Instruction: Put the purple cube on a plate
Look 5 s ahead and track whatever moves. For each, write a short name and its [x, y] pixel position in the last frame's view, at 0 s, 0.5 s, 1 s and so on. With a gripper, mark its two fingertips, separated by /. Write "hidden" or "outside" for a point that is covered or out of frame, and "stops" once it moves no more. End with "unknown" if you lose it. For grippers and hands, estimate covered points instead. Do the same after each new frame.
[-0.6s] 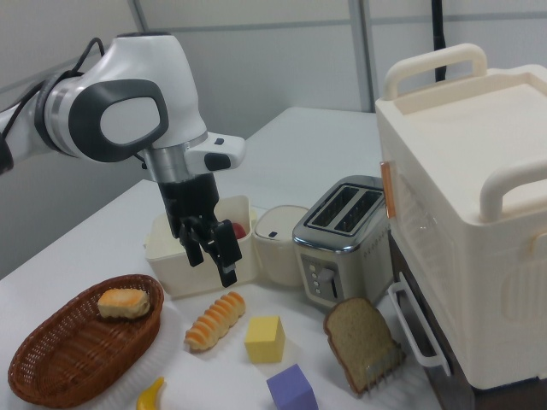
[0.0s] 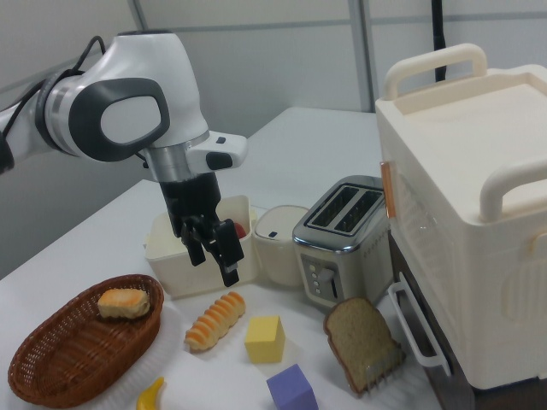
gripper: [233, 283]/[203, 264] [235, 284]/[205, 265] [235, 284]/[205, 265] [235, 284]/[205, 265] [235, 284]/[205, 265] [235, 286]/[205, 267] [236, 300]/[206, 279] [264, 333]/[236, 307] [297, 375]/[270, 343] [307, 382]/[280, 350] [312, 395]/[285, 363]

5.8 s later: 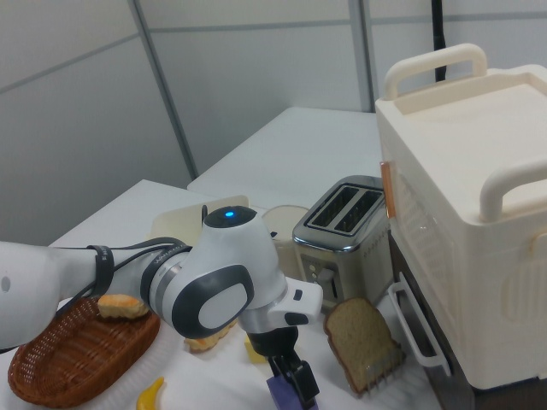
purple cube: [292, 393] [292, 393] [293, 393] [306, 399] [320, 406] [329, 408] hidden hidden hidden hidden hidden
gripper: [309, 406]/[282, 375] [306, 401]/[278, 371] [308, 404]/[281, 376] [304, 402]/[288, 385] [320, 408]/[305, 386] outside outside outside outside outside/[298, 371] [266, 308]/[237, 285]

